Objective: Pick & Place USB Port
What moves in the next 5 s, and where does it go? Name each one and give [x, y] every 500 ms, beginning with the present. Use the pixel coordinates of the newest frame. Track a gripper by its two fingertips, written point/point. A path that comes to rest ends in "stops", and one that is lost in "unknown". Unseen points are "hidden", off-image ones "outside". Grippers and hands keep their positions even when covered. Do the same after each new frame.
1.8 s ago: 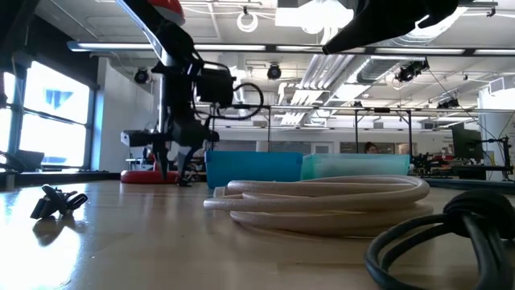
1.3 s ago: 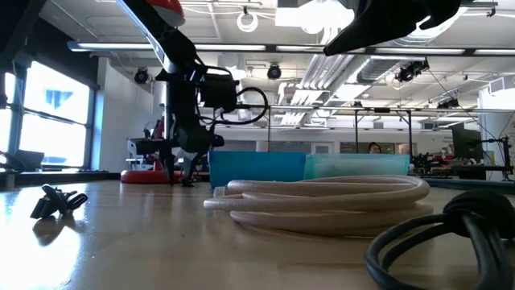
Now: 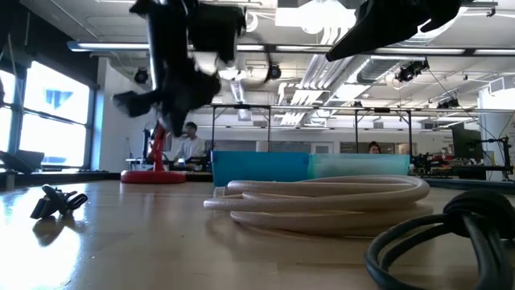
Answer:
thin black cable: [170, 131] [253, 90] [256, 121] [255, 133] [262, 158] [262, 174] stops
robot's left gripper: [174, 137]/[174, 137] [260, 89]/[260, 89] [265, 116]/[265, 116] [267, 125]/[267, 125] [256, 131]/[253, 133] [250, 134]/[244, 138] [227, 142]/[220, 143] [212, 127]/[195, 124] [129, 88]/[84, 77] [115, 95]/[74, 94] [88, 143]/[44, 145]
robot's right gripper: [330, 57]/[327, 58] [334, 71]/[331, 73] [343, 83]/[340, 84] [342, 81]/[339, 82] [342, 81]/[339, 83] [343, 82]/[339, 83] [338, 85]/[336, 86] [338, 86]/[335, 88] [341, 87]/[338, 89] [342, 87]/[338, 90] [348, 106]/[343, 108]

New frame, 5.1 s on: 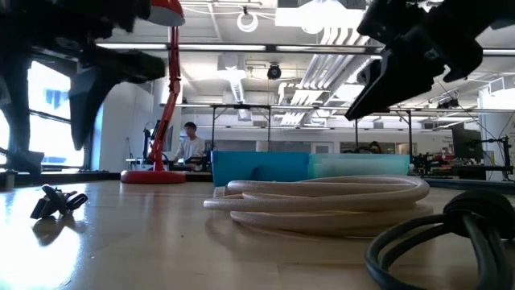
small black cable bundle: [59, 202] [59, 202] [59, 202] [77, 200] [128, 179] [193, 145] [253, 126] [286, 162] stops
coiled white cable: [323, 205] [323, 205] [323, 205] [323, 205] [323, 205] [323, 205] [323, 205] [323, 205] [323, 205] [323, 205] [335, 202]
robot's left gripper: [77, 150]/[29, 151] [79, 164]/[29, 166] [82, 189]/[29, 196] [78, 218]/[51, 220] [142, 181]/[141, 181] [228, 106]/[228, 106] [250, 119]/[249, 120] [261, 115]/[256, 122] [244, 113]/[230, 103] [260, 106]/[241, 91] [258, 196]/[245, 192]
robot's right gripper: [351, 114]/[346, 116] [358, 117]/[350, 120] [357, 111]/[348, 115] [369, 98]/[355, 106] [394, 76]/[371, 87] [390, 78]/[369, 89] [391, 79]/[369, 90] [391, 93]/[371, 101] [392, 97]/[372, 105] [378, 108]/[363, 112] [370, 122]/[360, 122]

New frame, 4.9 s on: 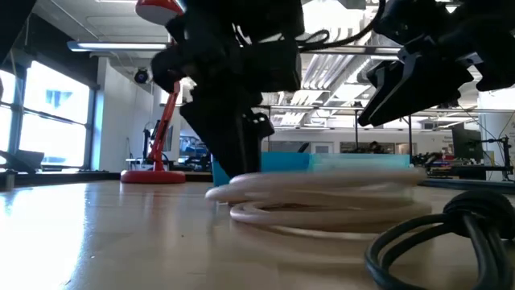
coiled white cable: [323, 201] [370, 204] [369, 205] [366, 204] [355, 204] [342, 206] [374, 184] [379, 91] [366, 35] [364, 28] [362, 22]
robot's left gripper: [251, 191]/[237, 186] [281, 191]/[270, 180] [278, 193]/[272, 182] [288, 186]/[299, 166] [277, 216]/[299, 199] [267, 236]/[269, 234] [326, 208]/[327, 207] [341, 68]/[341, 68] [323, 3]/[323, 2] [324, 6]/[324, 6] [323, 8]/[323, 7]
robot's right gripper: [370, 122]/[360, 122] [370, 122]/[360, 122] [371, 122]/[360, 122] [371, 122]/[360, 122] [381, 122]/[367, 124] [398, 120]/[380, 121] [391, 109]/[376, 107] outside outside outside outside

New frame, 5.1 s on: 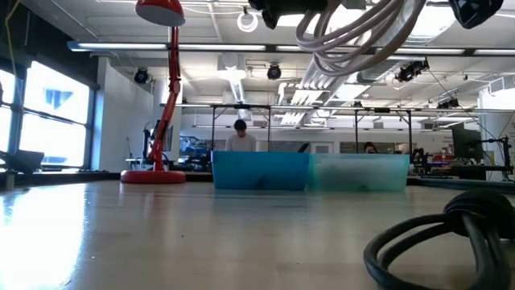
coiled white cable: [362, 23] [362, 23] [360, 24] [359, 26] [360, 33] [359, 39] [357, 88] [359, 124] [352, 152] [352, 158] [352, 160]
robot's left gripper: [323, 8]/[323, 7] [323, 8]/[323, 7] [323, 8]/[323, 7] [323, 8]/[323, 7] outside outside outside outside outside outside outside
robot's right gripper: outside outside outside/[397, 2] outside/[372, 8] [370, 6]/[369, 9] [368, 20]/[367, 20] [361, 87]/[361, 87] [360, 119]/[360, 119] [358, 156]/[358, 155] [352, 161]/[352, 160] [350, 163]/[351, 159]

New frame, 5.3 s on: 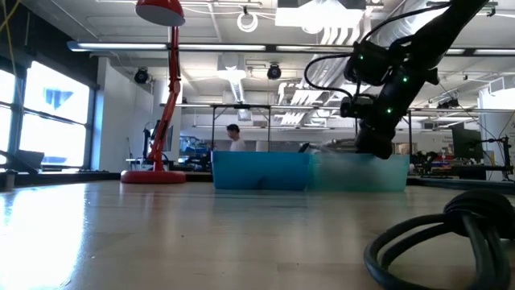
coiled white cable: [352, 162] [352, 151] [361, 168] [364, 172] stops
looped black cable with strap: [454, 240] [454, 240] [454, 240] [454, 240] [454, 240] [454, 240] [454, 240] [454, 240] [449, 237] [422, 227] [394, 218]
robot's left gripper: outside [231, 6]/[229, 7] [214, 21]/[211, 22] [187, 31]/[184, 32] [190, 16]/[187, 16] [194, 15]/[191, 15] [192, 26]/[189, 27] [193, 31]/[191, 32] [191, 4]/[186, 3] outside outside
robot's right gripper: [353, 165]/[356, 158] [359, 142]/[362, 136] [347, 79]/[350, 80] [414, 4]/[396, 30] outside/[416, 5] [488, 37]/[426, 57] outside/[452, 133] outside/[442, 143] outside outside/[467, 203] [450, 181]/[391, 173]

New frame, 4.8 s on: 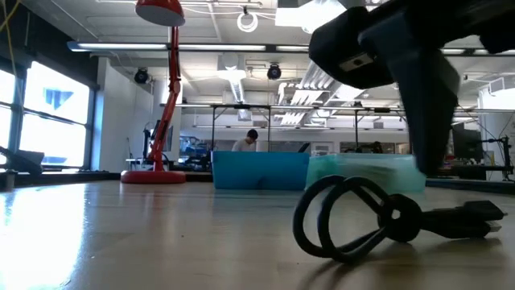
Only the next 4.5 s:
looped black cable with strap: [394, 218] [397, 217] [405, 212] [390, 216] [356, 143] hidden hidden hidden hidden hidden
robot's right gripper: outside/[441, 171] [422, 180]/[372, 174] [452, 257]/[393, 238] [407, 273]/[400, 269] [361, 167]/[356, 165] outside outside outside outside outside

